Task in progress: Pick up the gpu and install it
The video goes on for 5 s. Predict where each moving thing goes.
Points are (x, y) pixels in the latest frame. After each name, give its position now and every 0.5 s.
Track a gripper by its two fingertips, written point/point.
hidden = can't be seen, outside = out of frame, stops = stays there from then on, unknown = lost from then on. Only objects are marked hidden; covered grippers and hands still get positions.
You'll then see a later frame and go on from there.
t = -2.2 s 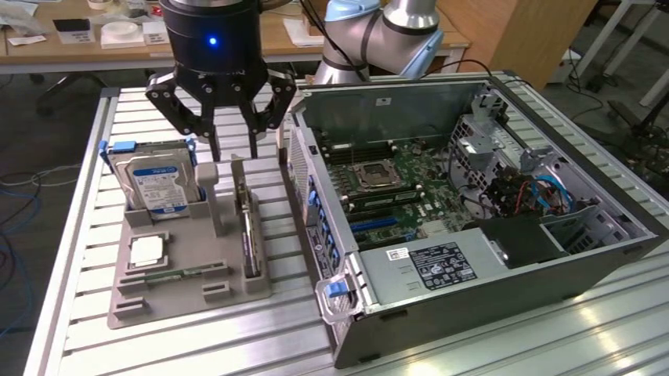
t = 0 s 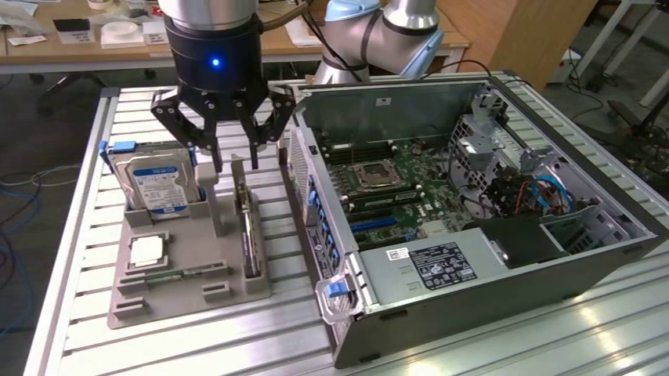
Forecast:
gripper: (253, 165)/(220, 168) (253, 170)/(221, 173) (253, 171)/(221, 174) (253, 171)/(221, 174) (254, 172)/(222, 175) (254, 174)/(222, 177) (254, 175)/(222, 177) (254, 177)/(223, 180) stops

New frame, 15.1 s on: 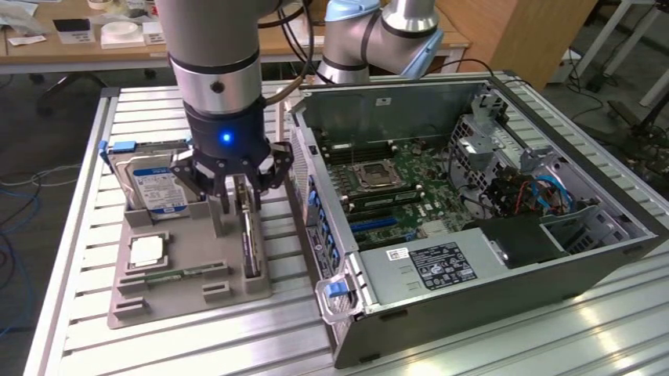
gripper: (257, 206)/(228, 209) (257, 209)/(228, 212) (257, 212)/(229, 215) (257, 214)/(229, 217) (257, 218)/(230, 221) (257, 221)/(230, 224) (258, 225)/(231, 228) (258, 228)/(231, 231) stops

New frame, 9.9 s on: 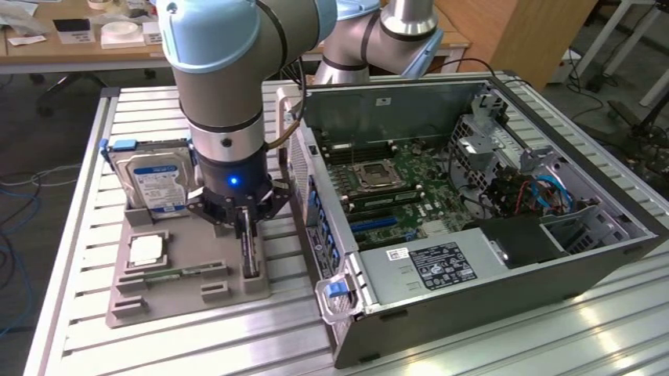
slim graphics card: (247, 231) (247, 231) (248, 230) (247, 229) (247, 227) (247, 224) (246, 220) (245, 216) (244, 212) (244, 209) (244, 207)
gripper: (252, 233)/(241, 234) (253, 233)/(241, 234) (253, 233)/(241, 234) (253, 231)/(241, 233) (252, 227)/(240, 229) (252, 223)/(239, 224) (251, 218)/(239, 220) (251, 214)/(238, 216) (250, 210)/(237, 212) (250, 207)/(237, 209) (249, 202)/(236, 204)

